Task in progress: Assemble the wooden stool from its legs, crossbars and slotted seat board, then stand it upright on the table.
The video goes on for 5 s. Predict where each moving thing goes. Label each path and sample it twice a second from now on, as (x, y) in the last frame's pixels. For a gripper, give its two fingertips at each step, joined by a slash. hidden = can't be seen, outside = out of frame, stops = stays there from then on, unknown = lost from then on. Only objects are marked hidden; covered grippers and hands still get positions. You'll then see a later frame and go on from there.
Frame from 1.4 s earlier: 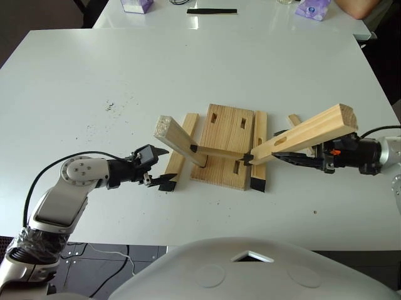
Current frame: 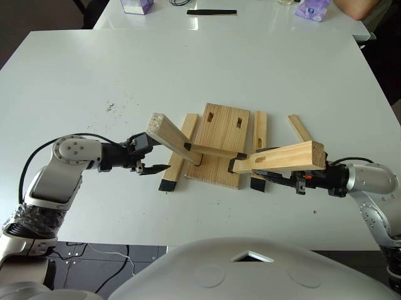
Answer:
slotted wooden seat board: (221, 146) (219, 145) (218, 144) (213, 144) (205, 146) (197, 148) stops
wooden leg with whitish end: (176, 141) (176, 143) (176, 144) (172, 148) (163, 155) (154, 161) (154, 163) (154, 164) (154, 164) (154, 164) (156, 162)
wooden leg with black tip: (278, 159) (276, 154) (274, 149) (270, 145) (261, 143) (253, 141) stops
wooden crossbar with black ends: (216, 151) (216, 151) (216, 151) (212, 151) (204, 154) (196, 156) (196, 157) (195, 157) (195, 157) (200, 164) (212, 180)
wooden leg with black tip: (179, 152) (179, 152) (178, 152) (176, 153) (170, 155) (164, 157) stops
left gripper: (168, 142)/(171, 166) (160, 135)/(164, 158) (153, 128)/(158, 150) (160, 127)/(163, 147) (188, 134)/(188, 153) (216, 141)/(212, 159) (215, 135)/(212, 154) (214, 132)/(210, 152) (215, 142)/(211, 162) (215, 144)/(213, 164) (215, 130)/(215, 151)
right gripper: (256, 151)/(252, 171) (254, 148)/(252, 167) (252, 145)/(251, 164) (248, 143)/(248, 162) (239, 142)/(241, 161) (231, 141)/(234, 161) stops

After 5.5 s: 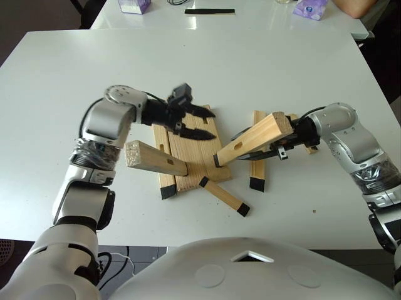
slotted wooden seat board: (195, 148) (205, 140) (211, 134) (212, 134) (212, 134) (213, 133) (213, 133) (212, 133) (214, 133) stops
wooden leg with whitish end: (157, 160) (167, 145) (173, 136) (173, 135) (173, 133) (173, 131) (173, 132) (173, 133) (172, 131) stops
wooden leg with black tip: (253, 139) (257, 135) (259, 131) (257, 129) (255, 128) (253, 127) (252, 128) (251, 130) (250, 128) stops
wooden crossbar with black ends: (224, 196) (226, 190) (227, 187) (227, 187) (226, 187) (225, 186) (225, 187) (226, 187) (225, 189) (223, 193) (223, 193)
left gripper: (216, 116)/(217, 137) (186, 125)/(192, 146) (171, 135)/(180, 156) (177, 142)/(187, 162) (180, 144)/(190, 165) (183, 146)/(192, 168) (185, 152)/(191, 176) (188, 161)/(191, 187) (191, 160)/(193, 185) (191, 158)/(193, 183) (190, 157)/(191, 182)
right gripper: (231, 139)/(236, 159) (236, 134)/(239, 152) (239, 130)/(241, 148) (238, 130)/(240, 148) (237, 128)/(238, 146) (236, 127)/(236, 144) (235, 128)/(235, 146) (234, 130)/(234, 148) (233, 129)/(233, 146) stops

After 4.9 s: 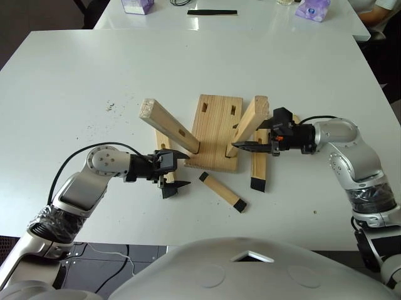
slotted wooden seat board: (216, 133) (214, 132) (213, 131) (210, 133) (207, 135) (202, 137) stops
wooden leg with whitish end: (171, 127) (170, 131) (169, 135) (167, 132) (164, 135) (162, 142) (162, 142) stops
wooden leg with black tip: (248, 126) (247, 131) (246, 137) (245, 133) (245, 132) (244, 134) (241, 128) (250, 125) (288, 107) (320, 91) (302, 106)
left gripper: (190, 157)/(191, 182) (189, 157)/(189, 182) (188, 157)/(188, 182) (185, 156)/(186, 180) (190, 123)/(194, 145) (204, 96)/(211, 116) (211, 110)/(216, 131) (209, 109)/(215, 131) (176, 103)/(188, 119) (143, 97)/(161, 109) (142, 102)/(160, 114)
right gripper: (232, 127)/(231, 144) (231, 130)/(230, 148) (230, 134)/(230, 152) (229, 132)/(228, 150) (228, 132)/(228, 150) (226, 134)/(228, 152) (224, 130)/(226, 147) (229, 129)/(231, 149) (271, 107)/(266, 123) (309, 86)/(298, 100) (303, 92)/(291, 112)

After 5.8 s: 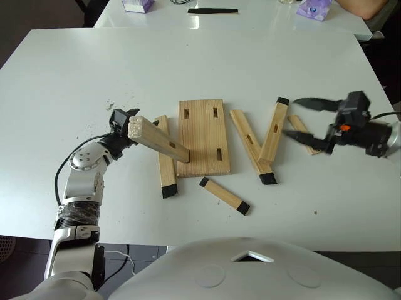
wooden crossbar with black ends: (224, 196) (224, 196) (224, 196) (224, 196) (232, 189) (239, 177) (247, 125) (249, 61) (241, 56) (238, 63) (236, 67)
left gripper: (140, 109)/(159, 121) (139, 111)/(158, 126) (137, 123)/(154, 143) (143, 131)/(161, 150) (138, 124)/(157, 145) (115, 106)/(138, 122) (120, 52)/(148, 69) (190, 12)/(215, 41) (207, 12)/(228, 42) (204, 7)/(222, 38) (214, 7)/(231, 41)
right gripper: (292, 101)/(281, 131) (249, 149)/(248, 181) (231, 182)/(227, 208) (227, 181)/(220, 204) (231, 177)/(227, 195) (242, 173)/(240, 184) (257, 125)/(253, 139) (264, 67)/(258, 85) (256, 64)/(249, 83) (248, 71)/(241, 88) (238, 79)/(231, 96)

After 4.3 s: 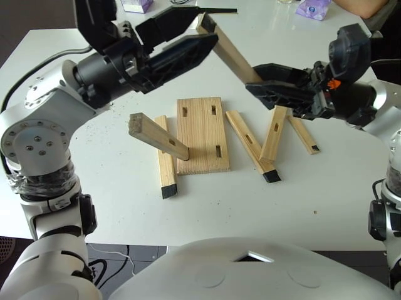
wooden crossbar with black ends: (239, 61) (237, 66) (229, 77) (239, 63) (242, 63) (278, 78) (291, 95) (291, 106) (293, 108) (295, 109) (291, 112)
left gripper: (200, 7)/(219, 36) (210, 7)/(228, 40) (232, 19)/(248, 53) (194, 0)/(214, 0) (227, 22)/(243, 58) (211, 14)/(230, 45) (205, 18)/(225, 46) (205, 25)/(225, 52) stops
right gripper: (252, 68)/(245, 86) (242, 76)/(235, 93) (232, 86)/(224, 102) (239, 75)/(230, 91) (233, 70)/(224, 86) (274, 81)/(264, 94) (290, 96)/(281, 107) (290, 107)/(282, 117) (291, 109)/(283, 118) (293, 111)/(285, 119) (289, 114)/(281, 122)

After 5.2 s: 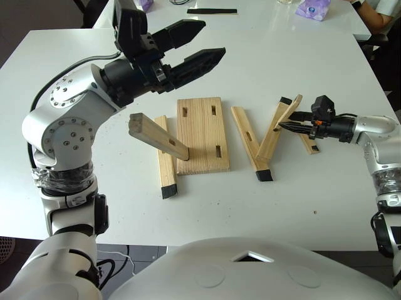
wooden leg with black tip: (274, 129) (279, 133) (280, 133) (280, 132) (280, 131) (280, 131) (280, 131) (280, 131) (281, 131) (283, 132) (293, 131)
wooden crossbar with black ends: (288, 113) (296, 116) (296, 116) (296, 115) (296, 115) (297, 115) (296, 115) hidden hidden (299, 114) (309, 118)
wooden leg with black tip: (251, 144) (257, 151) (257, 151) (256, 151) (256, 151) (256, 151) (256, 151) (256, 151) (257, 151) stops
left gripper: (206, 23)/(226, 49) (209, 32)/(227, 59) (210, 39)/(228, 67) (211, 42)/(229, 71) (211, 43)/(229, 73) (211, 42)/(228, 71) (211, 42)/(229, 71) (208, 44)/(226, 73) (205, 46)/(224, 75) stops
right gripper: (286, 116)/(278, 124) (293, 118)/(286, 127) (289, 112)/(283, 124) (295, 96)/(289, 111) (307, 59)/(295, 75) (307, 41)/(292, 54) (309, 32)/(294, 41) (273, 73)/(262, 88) (258, 117)/(250, 136) (273, 138)/(268, 158) (287, 143)/(284, 164)

